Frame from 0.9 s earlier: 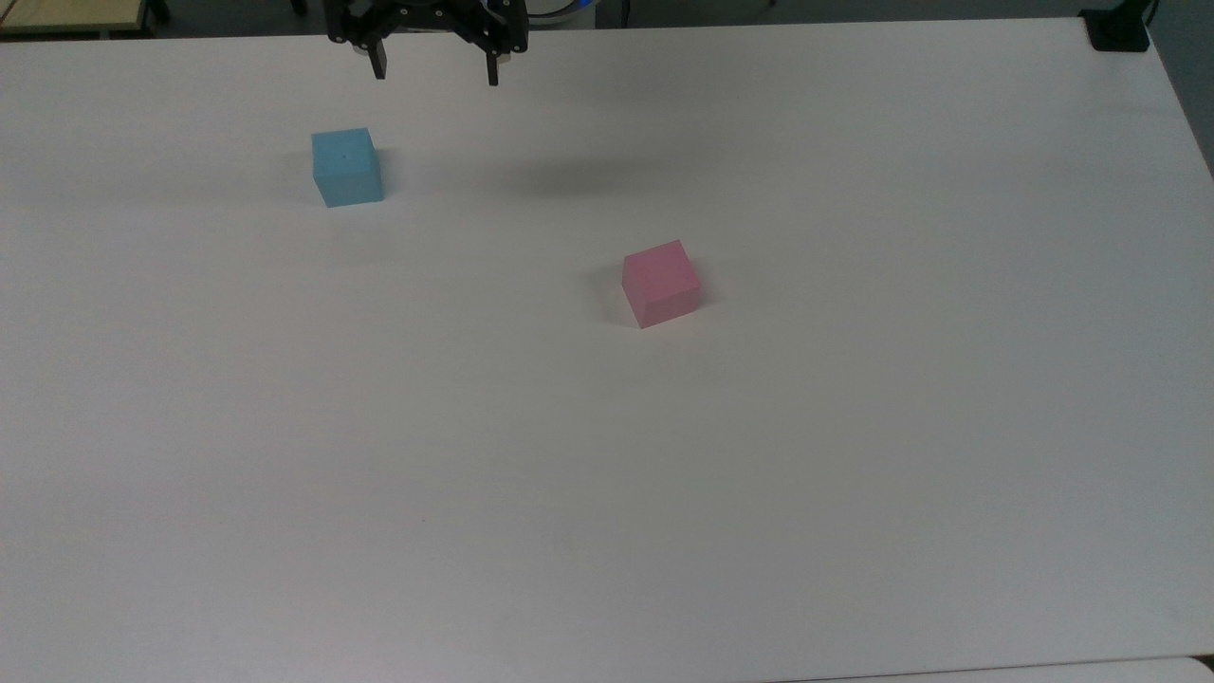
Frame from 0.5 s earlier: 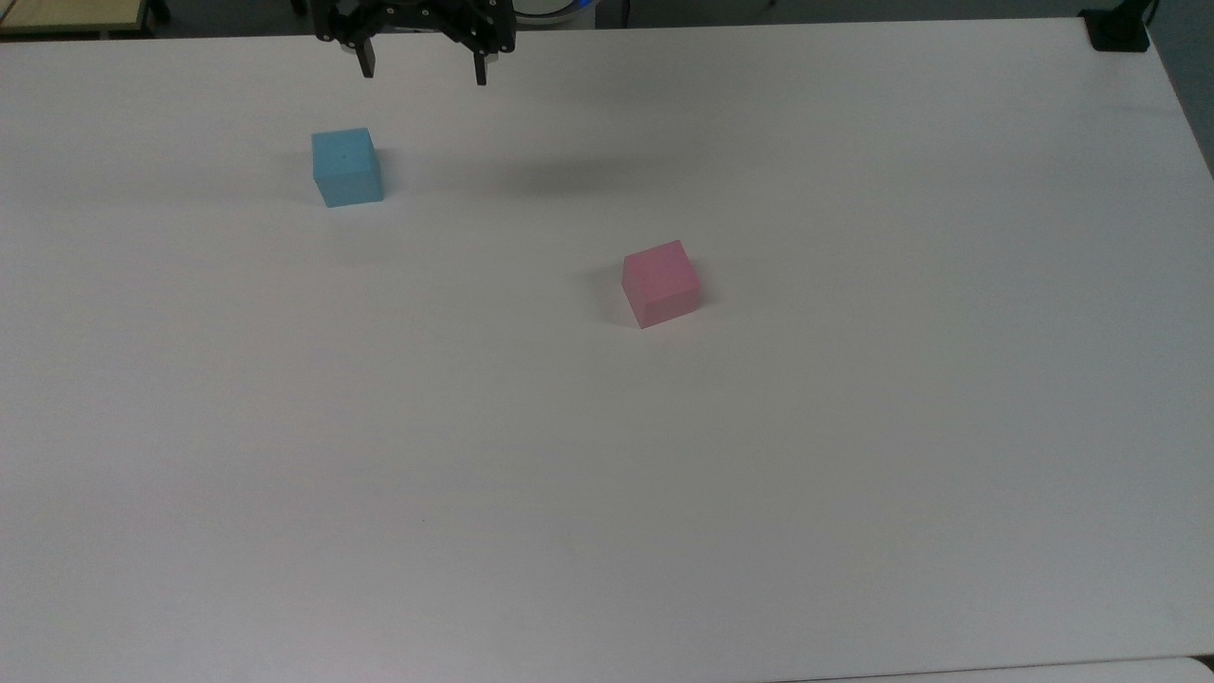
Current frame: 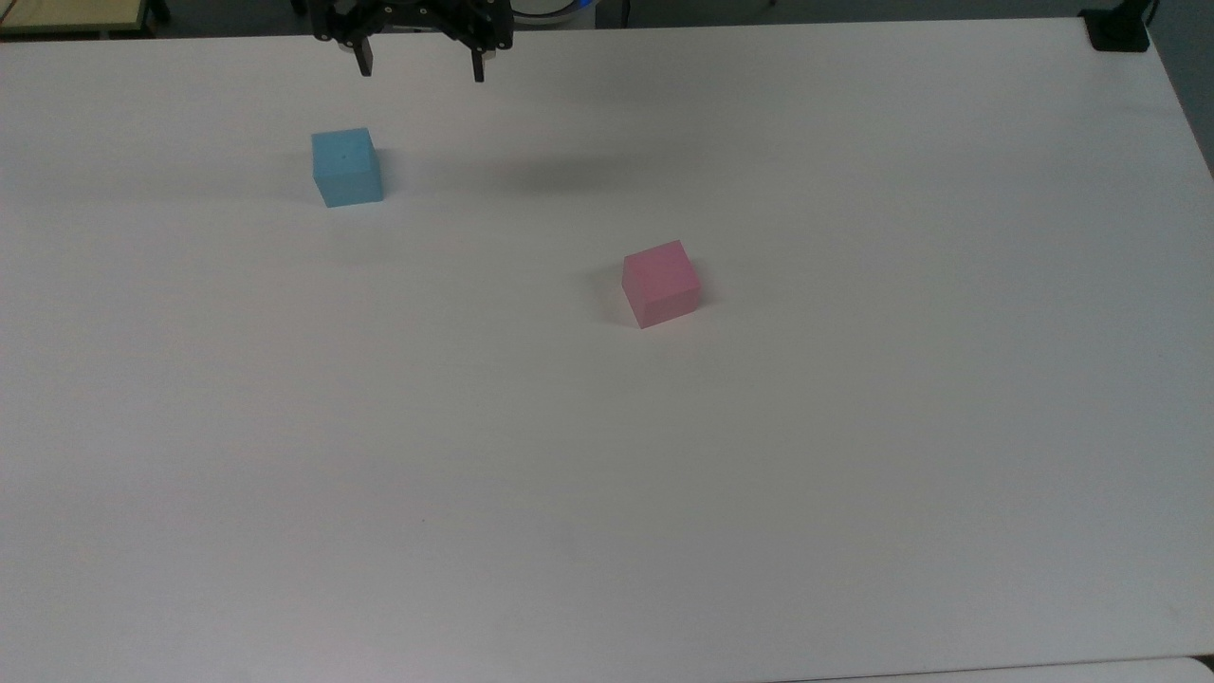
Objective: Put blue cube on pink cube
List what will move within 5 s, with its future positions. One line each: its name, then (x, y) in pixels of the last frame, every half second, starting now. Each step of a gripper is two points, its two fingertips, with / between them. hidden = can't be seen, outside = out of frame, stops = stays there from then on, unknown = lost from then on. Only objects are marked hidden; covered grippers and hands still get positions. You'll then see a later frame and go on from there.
blue cube: (347, 167) (347, 167) (347, 167) (347, 167) (351, 167) (347, 165) (345, 165) (345, 165) (335, 136) (316, 15) (430, 59)
black two-finger gripper: (366, 74)/(478, 82) (277, 58)/(385, 63) (241, 79)/(342, 84) (247, 117)/(341, 120) (271, 150)/(361, 148) (269, 138)/(360, 135) (293, 147)/(381, 138) (307, 168)/(383, 160) (303, 135)/(366, 130) (274, 7)/(351, 8) (390, 54)/(469, 57)

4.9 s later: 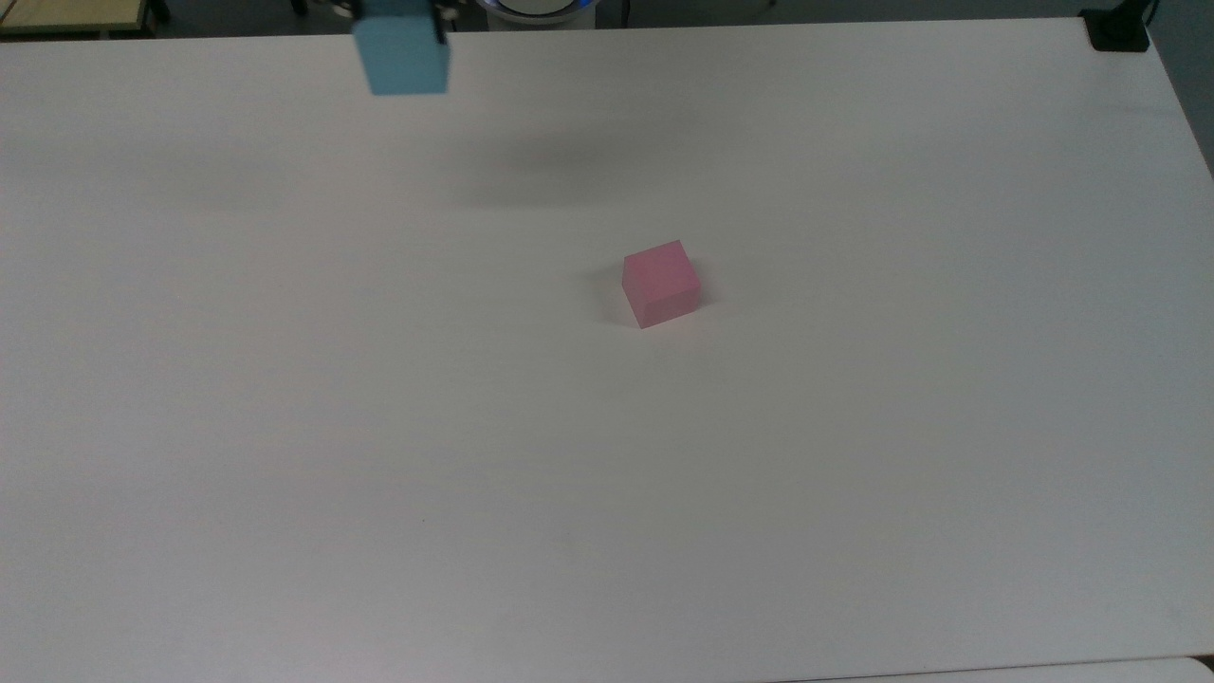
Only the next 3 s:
blue cube: (402, 46) (529, 109) (648, 172) (653, 224) (651, 245) (654, 250) (658, 252)
black two-finger gripper: (362, 40)/(442, 44) (490, 106)/(569, 104) (610, 172)/(687, 164) (620, 223)/(688, 216) (619, 248)/(685, 240) (616, 251)/(694, 246) (613, 249)/(704, 247)

